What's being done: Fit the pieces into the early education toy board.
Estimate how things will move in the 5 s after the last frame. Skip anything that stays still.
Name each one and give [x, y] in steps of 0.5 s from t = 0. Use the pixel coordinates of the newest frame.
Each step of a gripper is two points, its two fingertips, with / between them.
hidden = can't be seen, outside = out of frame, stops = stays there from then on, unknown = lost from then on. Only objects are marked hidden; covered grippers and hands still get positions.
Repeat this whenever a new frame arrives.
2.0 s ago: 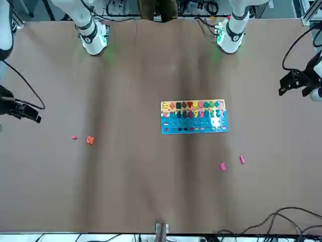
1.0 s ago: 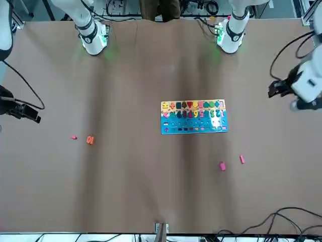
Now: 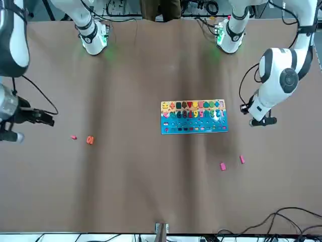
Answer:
blue number and shape puzzle board: [194, 116] [194, 116] [194, 116] [194, 116] [194, 116] [193, 117] [188, 117] [178, 118] [168, 120] [159, 120] [158, 120]
left gripper: [53, 126]/[54, 121] [67, 135]/[69, 129] [81, 143]/[83, 138] [91, 147]/[93, 141] [93, 143]/[94, 137] stops
right gripper: [243, 114]/[241, 108] [237, 116]/[235, 110] [230, 117]/[229, 112] [226, 118]/[225, 113] [226, 118]/[225, 113] [224, 118]/[223, 113] [218, 118]/[217, 113] [209, 119]/[208, 114] [198, 120]/[197, 115] [190, 120]/[189, 115] [188, 120]/[187, 114]

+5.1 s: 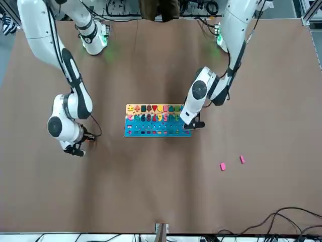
blue number and shape puzzle board: [158, 120] [158, 120] [155, 120] [149, 121] [144, 121] [139, 122] [137, 122] stops
left gripper: [94, 141]/[95, 136] [94, 142]/[96, 137] [93, 145]/[95, 140] [92, 147]/[95, 142] stops
right gripper: [187, 119]/[186, 114] [186, 119]/[185, 113] [182, 119]/[181, 113] [176, 119]/[175, 114] [171, 120]/[170, 114] [166, 120]/[165, 115] [164, 120]/[163, 115] [164, 120]/[163, 115] [178, 128]/[177, 122] [202, 143]/[200, 137] [217, 154]/[215, 148]

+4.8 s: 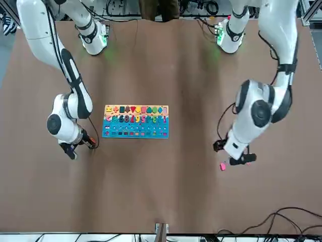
orange number 10 piece: [92, 142] [92, 142] [93, 141] [93, 141] [104, 133] [116, 126] [121, 120] [119, 118] [115, 120] stops
left gripper: [92, 148]/[96, 143] [92, 148]/[96, 143] [92, 148]/[96, 143] [93, 147]/[96, 142] [105, 138]/[108, 132] [118, 128]/[120, 122] [123, 122]/[125, 116] [120, 120]/[122, 114] [117, 121]/[118, 115] stops
right gripper: [216, 152]/[214, 145] [219, 158]/[217, 151] [221, 164]/[219, 157] [224, 170]/[222, 163] [223, 170]/[221, 164] [221, 171]/[219, 165] [222, 171]/[220, 165] [222, 170]/[220, 165] [221, 170]/[220, 165] [215, 168]/[214, 163] [197, 145]/[196, 140]

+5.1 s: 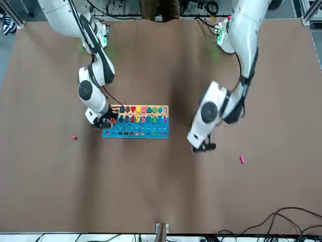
left gripper: [115, 121]/[116, 115] [115, 121]/[117, 115] [116, 121]/[117, 115] [116, 120]/[117, 115] [116, 119]/[117, 114] [116, 119]/[117, 114] [116, 119]/[117, 114] [116, 119]/[117, 113] [112, 119]/[114, 112] [99, 125]/[101, 118] [84, 133]/[86, 126]
right gripper: [193, 140]/[192, 135] [174, 112]/[173, 107] [167, 110]/[166, 105] [163, 110]/[162, 105] stops

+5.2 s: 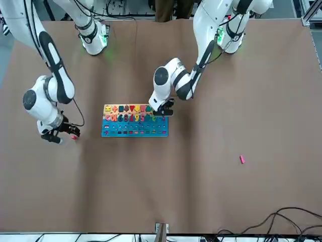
left gripper: [78, 137]/[80, 131] [77, 141]/[78, 135] [76, 141]/[77, 136] [75, 140]/[76, 136] [76, 140]/[77, 136] [76, 140]/[77, 136] [76, 140]/[77, 136] [75, 141]/[76, 137] [74, 140]/[76, 137] stops
right gripper: [164, 111]/[163, 106] [163, 110]/[162, 104] [173, 119]/[171, 112] [199, 139]/[197, 133] [235, 151]/[233, 145] [255, 160]/[253, 154] [254, 166]/[252, 160] [246, 167]/[244, 162] [240, 163]/[238, 157] stops

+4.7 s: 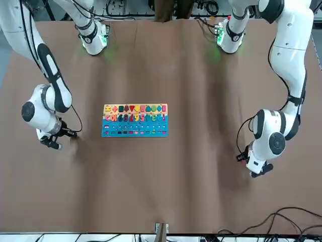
left gripper: [75, 138]/[76, 134] [75, 138]/[77, 135] [75, 138]/[77, 135] [75, 139]/[76, 135] [75, 139]/[76, 135] [74, 139]/[76, 135] [74, 139]/[76, 135] [75, 138]/[77, 135] [78, 136]/[80, 133] [86, 133]/[87, 129] [95, 129]/[96, 126]
right gripper: [240, 162]/[238, 156] [240, 162]/[238, 157] [240, 162]/[239, 157] [240, 161]/[238, 156] [236, 158]/[234, 153] [219, 145]/[218, 140] [196, 129]/[194, 124] [184, 117]/[183, 112] [177, 110]/[176, 105] [171, 112]/[170, 107] [166, 116]/[165, 111]

